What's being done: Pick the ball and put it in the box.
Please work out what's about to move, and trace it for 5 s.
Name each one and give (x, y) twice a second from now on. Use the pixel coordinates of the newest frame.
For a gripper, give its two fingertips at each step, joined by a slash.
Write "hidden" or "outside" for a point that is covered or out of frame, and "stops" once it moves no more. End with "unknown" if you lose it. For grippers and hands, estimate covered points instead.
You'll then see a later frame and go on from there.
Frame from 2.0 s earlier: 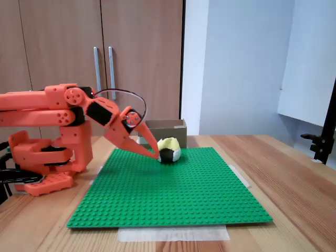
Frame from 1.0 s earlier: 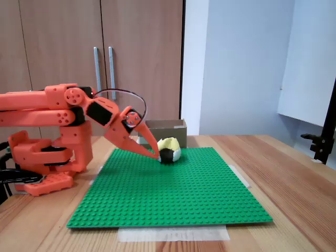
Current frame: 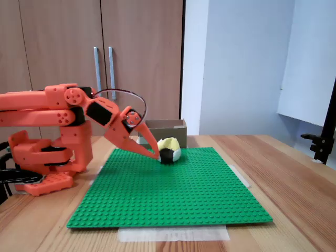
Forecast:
gripper: (153, 172)/(153, 172) (153, 172)/(153, 172) (153, 172)/(153, 172) (153, 172)/(153, 172) (153, 170)/(153, 170) (154, 160)/(154, 160) (158, 152)/(158, 152) (162, 146)/(166, 143) (160, 142)/(172, 136) (158, 137)/(178, 129) (155, 139)/(176, 133)

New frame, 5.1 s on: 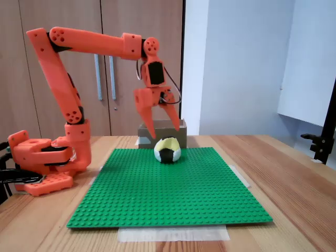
yellow, white and black ball: (167, 150) (167, 150) (167, 150) (167, 150) (167, 150) (167, 150) (167, 150) (167, 150) (167, 150) (166, 149) (166, 142)
gripper: (155, 140)/(175, 134) (155, 145)/(175, 141) (155, 149)/(175, 145) (157, 151)/(177, 147) (156, 152)/(176, 148) (156, 153)/(176, 149) (160, 146)/(180, 142) (158, 149)/(179, 145) (158, 151)/(175, 148) (160, 149)/(168, 147) (163, 144)/(167, 142)

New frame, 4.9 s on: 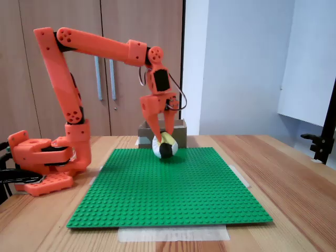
yellow, white and black ball: (165, 145) (170, 130) (172, 114) (169, 106) (166, 104) (166, 107) (166, 113) (166, 122) (165, 132) stops
gripper: (163, 144)/(167, 142) (169, 129)/(173, 127) (171, 113)/(174, 111) (167, 104)/(169, 102) (165, 102)/(167, 100) (165, 104)/(167, 102) (165, 110)/(166, 109) (164, 111)/(168, 108) (162, 110)/(169, 104) (159, 108)/(166, 101) (158, 108)/(167, 100)

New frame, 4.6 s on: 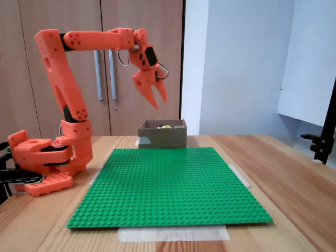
gripper: (158, 108)/(166, 101) (159, 109)/(168, 101) (163, 114)/(176, 103) (166, 116)/(181, 104) (168, 121)/(183, 109) (171, 123)/(184, 109) (173, 130)/(182, 119) (167, 138)/(170, 136) (163, 147)/(163, 147) (159, 158)/(159, 158) (158, 163)/(158, 163)

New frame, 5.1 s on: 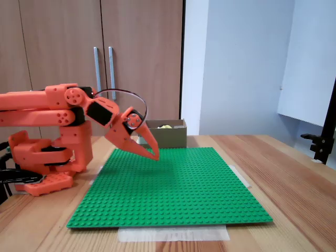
gripper: (157, 165)/(157, 165) (155, 170)/(155, 169) stops

